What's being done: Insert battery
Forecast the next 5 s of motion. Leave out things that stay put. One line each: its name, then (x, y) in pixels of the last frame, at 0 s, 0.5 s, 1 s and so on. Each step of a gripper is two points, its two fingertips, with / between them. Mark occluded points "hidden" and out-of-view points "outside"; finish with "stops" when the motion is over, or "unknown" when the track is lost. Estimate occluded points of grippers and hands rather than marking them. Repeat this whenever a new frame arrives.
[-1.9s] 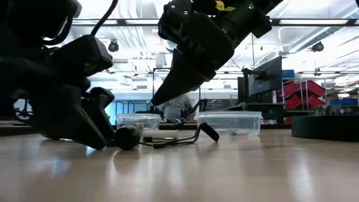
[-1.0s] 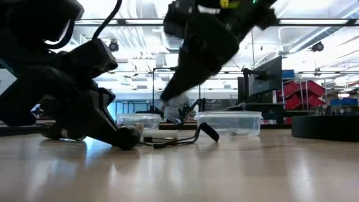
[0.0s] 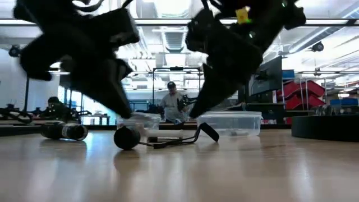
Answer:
white battery holder: (164, 137) (165, 137) (165, 137) (165, 137) (165, 137) (165, 137) (163, 137) (163, 137) (163, 137) (172, 137) (172, 138)
silver and black battery: (140, 117) (146, 118) (152, 120) (156, 121) (156, 121) (158, 126) (150, 132) (150, 137) (150, 137) (158, 138) (161, 129)
left gripper: (127, 117)/(131, 115) (135, 119)/(138, 117) (142, 121)/(145, 119) (148, 122)/(151, 121) (148, 122)/(151, 120) (149, 128)/(153, 127) (150, 125)/(154, 123) (142, 127)/(146, 125) (141, 134)/(146, 132) (146, 145)/(150, 141) (148, 135)/(153, 132)
right gripper: (193, 118)/(190, 115) (193, 120)/(190, 117) (193, 123)/(190, 120) (193, 125)/(190, 122) (192, 124)/(189, 121) (192, 125)/(188, 122) (192, 125)/(189, 122) (195, 125)/(191, 122) (195, 125)/(191, 122) (196, 125)/(192, 122) (200, 133)/(197, 130)

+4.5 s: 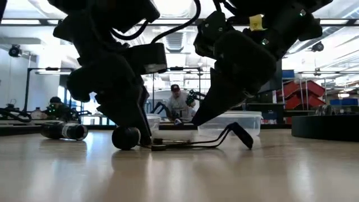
silver and black battery: (158, 138) (161, 129) (163, 120) (168, 112) (166, 123) (167, 126) (165, 128) stops
left gripper: (146, 145)/(150, 141) (148, 135)/(153, 132) (150, 125)/(155, 122) (155, 116)/(159, 114) (152, 126)/(157, 123) (154, 130)/(158, 127) (152, 131)/(157, 128) (159, 128)/(164, 125) (140, 121)/(146, 118) (127, 119)/(134, 116) (127, 123)/(133, 120)
right gripper: (196, 125)/(192, 122) (200, 133)/(197, 130) (205, 142)/(201, 138) (202, 147)/(199, 143) (194, 145)/(191, 141) (192, 143)/(188, 139) (192, 143)/(188, 139) (191, 143)/(188, 139) (189, 145)/(186, 141) (191, 146)/(188, 142) (193, 145)/(190, 141)

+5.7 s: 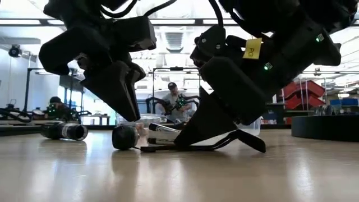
left gripper: (132, 121)/(139, 118) (136, 121)/(142, 118) (140, 121)/(146, 118) (146, 123)/(150, 121) (150, 130)/(153, 127) (155, 123)/(159, 121) (169, 117)/(173, 114) (177, 127)/(181, 125) (163, 121)/(167, 118) (132, 107)/(136, 105) (71, 107)/(81, 106)

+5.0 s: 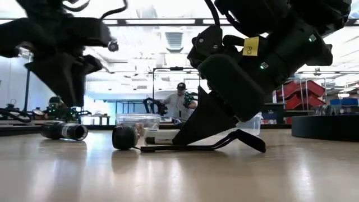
black flashlight body: (64, 131) (64, 131) (64, 131) (64, 131) (68, 132) (77, 132) (86, 132) (95, 132) (101, 131) (104, 128) (106, 123)
white battery holder: (164, 137) (153, 136) (149, 131) (149, 131) (148, 130) (144, 129) (142, 128) (142, 128) (142, 128) (137, 122) (130, 114)
silver and black battery: (163, 134) (151, 132) (148, 128) (148, 128) (147, 127) (143, 126) (141, 125) (141, 126) (141, 126) (136, 120) (129, 112)
left gripper: (71, 107)/(81, 106) (84, 104)/(89, 103) (80, 105)/(91, 104) (67, 117)/(83, 115) (66, 127)/(83, 125) (82, 135)/(96, 130) (95, 139)/(108, 133) (105, 140)/(117, 133) (113, 136)/(124, 127) (119, 127)/(129, 119) (127, 119)/(134, 110)
right gripper: (175, 144)/(174, 139) (167, 143)/(156, 134) (162, 134)/(152, 123) (163, 135)/(152, 123) (162, 135)/(151, 123) (157, 134)/(147, 122) (156, 134)/(146, 123) (157, 136)/(147, 125) (157, 136)/(147, 127) (148, 126)/(139, 118) (140, 106)/(132, 98)

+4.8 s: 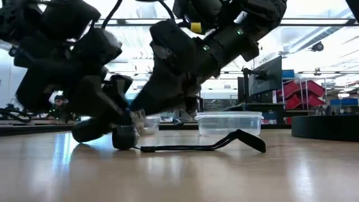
black flashlight body: (104, 125) (109, 121) (123, 98) (135, 48) hidden hidden hidden hidden hidden hidden hidden
white battery holder: (132, 116) (127, 111) (138, 89) (144, 36) hidden hidden hidden hidden hidden hidden hidden
silver and black battery: (131, 114) (126, 109) hidden hidden hidden hidden hidden hidden hidden hidden hidden
left gripper: (124, 121)/(131, 113) (132, 116)/(138, 107) (148, 88)/(153, 81) (157, 33)/(161, 27) (155, 13)/(158, 7) (150, 2)/(153, 1) (149, 2)/(151, 0) (145, 19)/(148, 14) (143, 31)/(145, 25) stops
right gripper: (140, 115)/(131, 108) (140, 92)/(134, 84) (166, 101)/(161, 96) (159, 91)/(155, 88) (132, 39)/(125, 34) (124, 22)/(117, 15) (126, 23)/(118, 16) (127, 45)/(116, 37) (128, 60)/(114, 51) stops

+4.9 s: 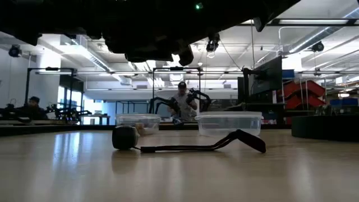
black flashlight body: hidden hidden hidden (114, 43) (131, 88) (143, 110) (146, 113) stops
left gripper: (140, 31)/(143, 25) (138, 34)/(141, 28) (136, 38)/(139, 32) (134, 41)/(136, 35) (138, 78)/(141, 72) (146, 95)/(148, 89) (152, 97)/(153, 93) (155, 102)/(156, 97) (156, 106)/(157, 102) (155, 109)/(156, 105) (153, 112)/(155, 108)
right gripper: (129, 58)/(113, 49) (131, 65)/(118, 56) (132, 72)/(123, 64) (134, 79)/(128, 72) (135, 90)/(131, 81) (134, 90)/(130, 82) (135, 89)/(130, 82) (134, 95)/(130, 88) (132, 107)/(129, 99) (134, 121)/(130, 113) (135, 134)/(132, 126)

